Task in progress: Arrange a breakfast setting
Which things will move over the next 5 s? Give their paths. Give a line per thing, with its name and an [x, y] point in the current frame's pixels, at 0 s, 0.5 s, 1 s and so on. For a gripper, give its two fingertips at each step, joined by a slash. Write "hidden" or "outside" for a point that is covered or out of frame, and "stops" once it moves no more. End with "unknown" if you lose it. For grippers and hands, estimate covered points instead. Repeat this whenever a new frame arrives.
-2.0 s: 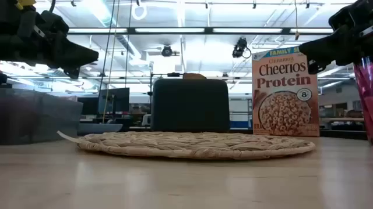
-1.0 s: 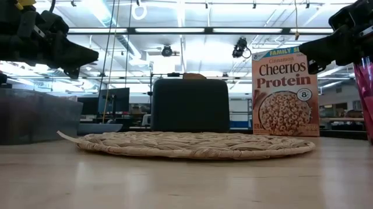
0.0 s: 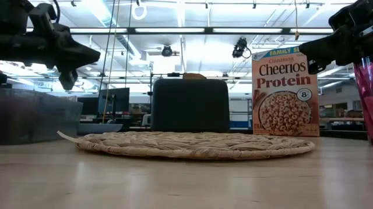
blue plate: [97, 129] [97, 129] [97, 129] [97, 129] [97, 129] [97, 128] [100, 116] [111, 58] [120, 27] [126, 27] [128, 63]
robot's left gripper: [101, 60]/[100, 56] [103, 58]/[103, 55] [116, 59]/[117, 56] [106, 92]/[113, 89] [99, 119]/[108, 120] [97, 131]/[102, 133] [105, 120]/[105, 120] [115, 47]/[115, 47] outside outside [89, 98]/[88, 98]
robot's right gripper: [299, 48]/[297, 49] [299, 48]/[297, 49] [297, 32]/[296, 33] [285, 28]/[285, 28] outside outside outside outside outside outside outside

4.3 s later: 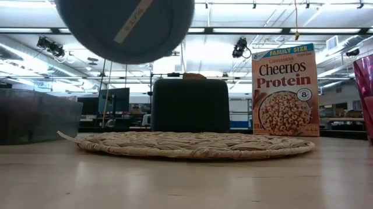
blue plate: [125, 13] [127, 48] [129, 84] [131, 115] [132, 122] stops
white bowl: hidden hidden hidden hidden hidden hidden hidden hidden [228, 21] [218, 62] [209, 97]
robot's left gripper: outside [99, 69]/[98, 69] [98, 106]/[96, 107] [107, 125]/[104, 128] [89, 109]/[64, 118] outside outside outside outside outside outside
robot's right gripper: outside outside outside outside outside outside outside outside outside [253, 78]/[252, 78] [240, 102]/[239, 102]

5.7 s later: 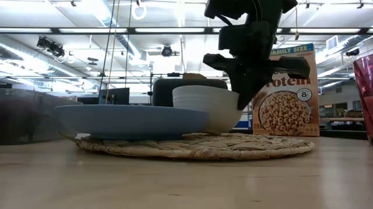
pink cup: [369, 99] [369, 99] [369, 99] [369, 99] [369, 99] [369, 96] [330, 84] [268, 90] [249, 107] [245, 107] [242, 107]
robot's left gripper: outside outside outside outside outside outside outside outside [142, 9]/[146, 3] [154, 1]/outside [153, 2]/outside
robot's right gripper: [241, 109]/[237, 108] [242, 109]/[232, 106] [261, 61]/[255, 63] [352, 19]/[359, 28] outside outside [331, 51]/[331, 51] [265, 85]/[265, 85] [259, 95]/[258, 94] [257, 95]/[255, 95] [256, 95]/[252, 94]

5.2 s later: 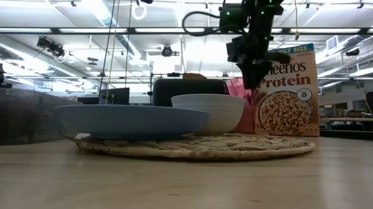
robot's left gripper: [152, 4]/outside [151, 5]/outside [151, 5]/outside [151, 5]/outside [152, 5]/outside [175, 20]/[177, 12] [187, 72]/[190, 68] [188, 77]/[189, 75] [188, 78]/[189, 78] [190, 72]/[191, 71] [187, 74]/[188, 73]
robot's right gripper: [252, 90]/[247, 89] [254, 88]/[250, 87] [250, 88]/[248, 88] [246, 87]/[243, 87] [243, 82]/[239, 82] [243, 28]/[242, 30] outside/[241, 0] [225, 4]/[226, 8] [219, 3]/[220, 8] stops

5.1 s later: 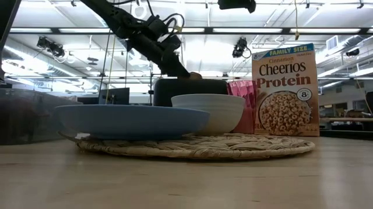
slice of toast: [190, 84] [183, 56] [175, 28] [168, 1] [148, 10] [139, 61] [134, 96] [134, 108] hidden hidden hidden
robot's left gripper: [187, 76]/[188, 75] [187, 81]/[187, 81] [189, 48]/[189, 48] outside outside [144, 51]/[144, 48] [140, 87]/[140, 84] [139, 109]/[138, 101] [113, 71]/[112, 59] [47, 86]/[51, 85] [48, 111]/[53, 111]
robot's right gripper: [219, 4]/[220, 8] [219, 4]/[220, 8] [222, 9]/[223, 12] outside outside outside outside outside outside outside outside

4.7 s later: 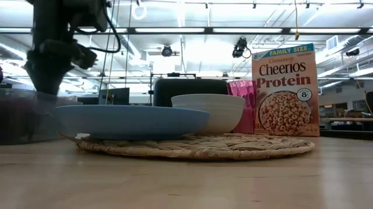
red apple: [16, 119] [16, 119] [15, 119] [37, 99] [76, 65] [128, 73] [149, 100] [151, 113] stops
robot's left gripper: [48, 103]/[54, 102] [47, 115]/[52, 115] [41, 124]/[45, 126] [34, 120]/[34, 120] [72, 71]/[73, 70] [140, 59]/[140, 58] [160, 90]/[161, 90] [159, 96]/[160, 96] [157, 98]/[159, 98] [155, 99]/[161, 97] [157, 97]/[163, 95]

